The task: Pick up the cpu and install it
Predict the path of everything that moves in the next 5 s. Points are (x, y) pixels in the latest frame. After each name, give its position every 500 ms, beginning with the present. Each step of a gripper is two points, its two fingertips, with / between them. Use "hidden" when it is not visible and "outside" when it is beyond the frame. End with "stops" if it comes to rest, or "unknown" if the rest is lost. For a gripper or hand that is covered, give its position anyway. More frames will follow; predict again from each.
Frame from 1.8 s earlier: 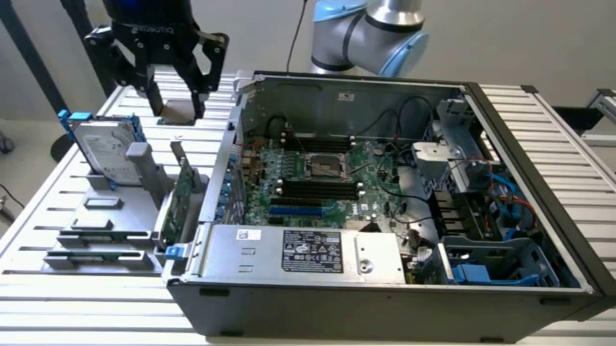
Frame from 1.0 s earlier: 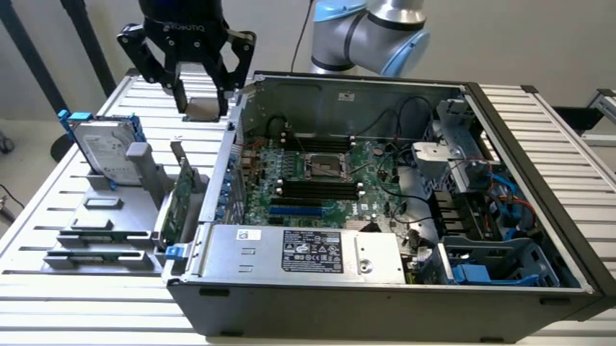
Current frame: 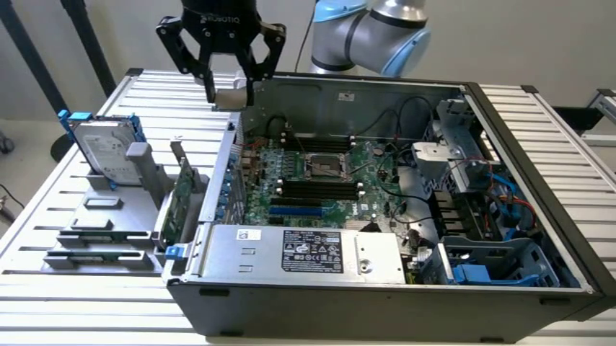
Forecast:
square silver CPU: (231, 99) (244, 94) (259, 93) (276, 93) (292, 94) (306, 95) (318, 97) (326, 100) (327, 104) (328, 109) (329, 113)
gripper: (249, 102)/(216, 100) (261, 97)/(228, 96) (275, 95)/(243, 93) (291, 95)/(261, 94) (306, 97)/(276, 95) (320, 98)/(292, 96) (333, 100)/(306, 98) (341, 103)/(314, 101) (343, 107)/(316, 106) (343, 112)/(317, 111) (343, 117)/(317, 115)

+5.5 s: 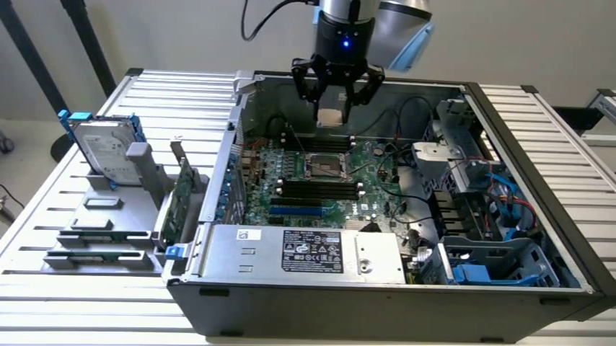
gripper: (344, 121)/(318, 119) (344, 123)/(318, 121) (344, 123)/(318, 121) (344, 123)/(318, 121) (344, 123)/(318, 121) (344, 125)/(318, 121) (344, 126)/(319, 121) (344, 128)/(320, 122) (344, 130)/(320, 122) stops

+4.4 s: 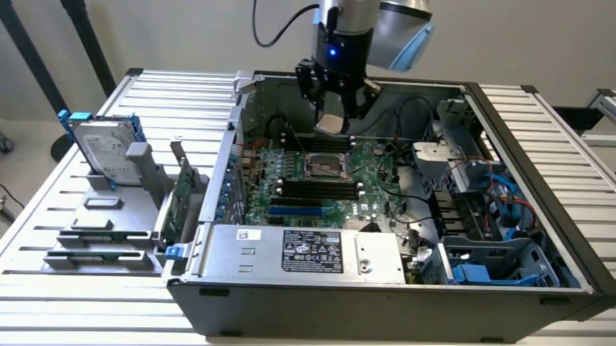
square silver CPU: (330, 125) (329, 127) (329, 129) (329, 132) (329, 134) (329, 136) (329, 139) (329, 142) (329, 145) (329, 148) (329, 151)
gripper: (344, 131)/(321, 123) (344, 133)/(322, 124) (343, 136)/(323, 125) (343, 139)/(324, 127) (342, 142)/(325, 129) (342, 144)/(326, 131) (341, 147)/(327, 133) (340, 151)/(328, 136) (338, 155)/(328, 140) (337, 159)/(329, 143) (336, 163)/(330, 147)

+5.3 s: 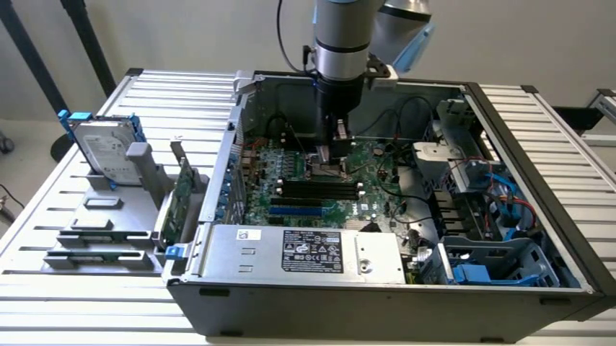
gripper: (335, 165)/(331, 148) (334, 166)/(331, 150) (331, 167)/(329, 150) (327, 167)/(326, 151) (326, 169)/(326, 152) (326, 171)/(326, 155) stops

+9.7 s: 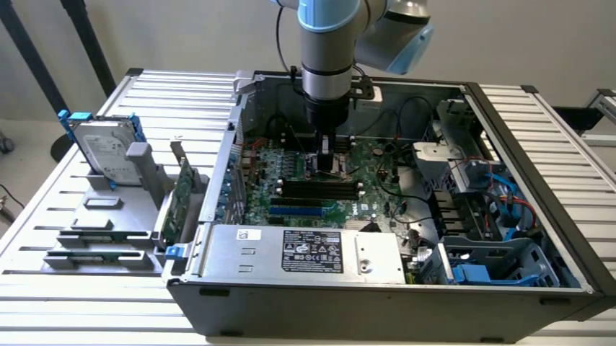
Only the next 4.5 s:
gripper: (326, 177)/(326, 161) (326, 177)/(326, 161) (326, 177)/(326, 161) (326, 178)/(326, 160) (326, 177)/(326, 159) (326, 174)/(326, 155) (326, 172)/(326, 153) (322, 167)/(322, 154) (317, 162)/(317, 157) (310, 159)/(310, 158)

